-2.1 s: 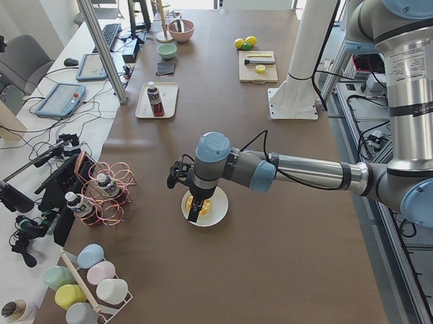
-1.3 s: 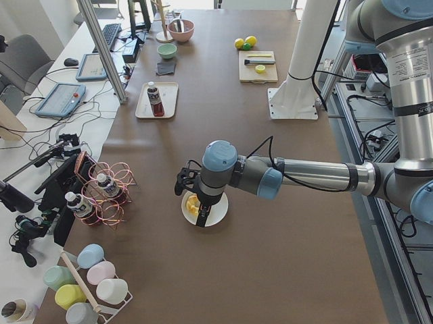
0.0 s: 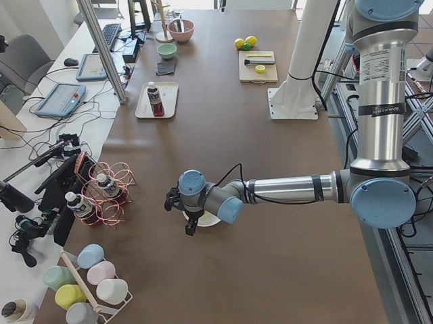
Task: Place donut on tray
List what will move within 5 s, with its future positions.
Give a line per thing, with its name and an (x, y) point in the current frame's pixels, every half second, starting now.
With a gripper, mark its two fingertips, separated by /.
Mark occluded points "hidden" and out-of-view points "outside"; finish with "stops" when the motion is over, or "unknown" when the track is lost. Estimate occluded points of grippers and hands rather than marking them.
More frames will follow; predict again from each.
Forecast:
white round plate: (205, 206) (205, 206) (205, 206) (205, 204) (204, 202) (205, 162) (206, 126) (209, 102) (213, 89) (216, 76) (218, 71)
yellow glazed donut: (198, 205) (198, 205) (198, 205) (198, 203) (198, 201) (199, 162) (200, 128) (202, 105) (207, 92) (212, 79) (214, 74)
right gripper: (187, 234)/(193, 235) (188, 234)/(194, 235) (189, 234)/(195, 235) (189, 231)/(195, 233) (189, 229)/(194, 230) (193, 189)/(197, 191) (198, 150)/(202, 151) (205, 119)/(209, 120) (213, 104)/(217, 104) (220, 89)/(225, 87) (223, 82)/(229, 80)
left gripper: (221, 11)/(224, 11) (221, 13)/(224, 13) (221, 14)/(224, 14) (221, 14)/(224, 14) (221, 14)/(223, 14) (216, 15)/(218, 15) (210, 19)/(213, 19) (207, 30)/(210, 30) (210, 40)/(213, 40) (213, 49)/(217, 49) (216, 54)/(219, 54)

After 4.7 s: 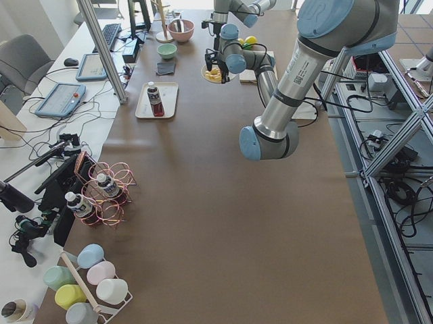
white round plate: (218, 72) (218, 71) (218, 70) (216, 70) (210, 74) (203, 77) (185, 82) (167, 86) (162, 89) (157, 93) (157, 93)
yellow glazed donut: (214, 74) (214, 73) (214, 72) (212, 73) (204, 77) (197, 81) (179, 86) (160, 90) (155, 93) (149, 96) (149, 96)
right gripper: (223, 83)/(228, 81) (223, 82)/(229, 79) (224, 80)/(230, 78) (225, 81)/(231, 78) (224, 85)/(230, 82) (224, 88)/(230, 86) (224, 91)/(229, 89) (223, 93)/(229, 91) (223, 94)/(228, 92) (222, 94)/(228, 92) (218, 100)/(223, 98)
left gripper: (214, 52)/(218, 52) (217, 54)/(220, 55) (220, 57)/(223, 58) (220, 60)/(223, 61) (215, 65)/(218, 66) (211, 70)/(213, 71) (194, 73)/(197, 74) (177, 76)/(179, 77) (173, 79)/(175, 80) (168, 83)/(171, 83) (173, 72)/(176, 71)

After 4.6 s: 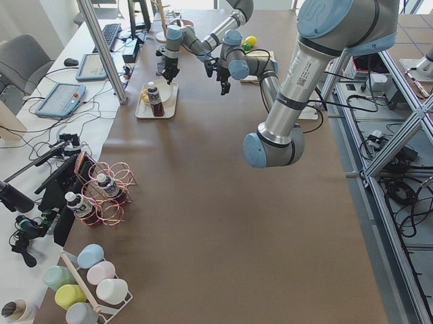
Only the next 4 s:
right gripper: (222, 95)/(228, 92) (217, 101)/(222, 99) (212, 107)/(216, 106) (204, 121)/(208, 121) (187, 154)/(194, 157) (173, 188)/(181, 191) (166, 218)/(174, 221) (170, 223)/(178, 226) (173, 227)/(181, 229)
left gripper: (168, 83)/(170, 84) (173, 70)/(177, 70) (178, 57)/(183, 55) (186, 43)/(191, 41) (199, 25)/(203, 24) (210, 11)/(212, 10) outside outside outside

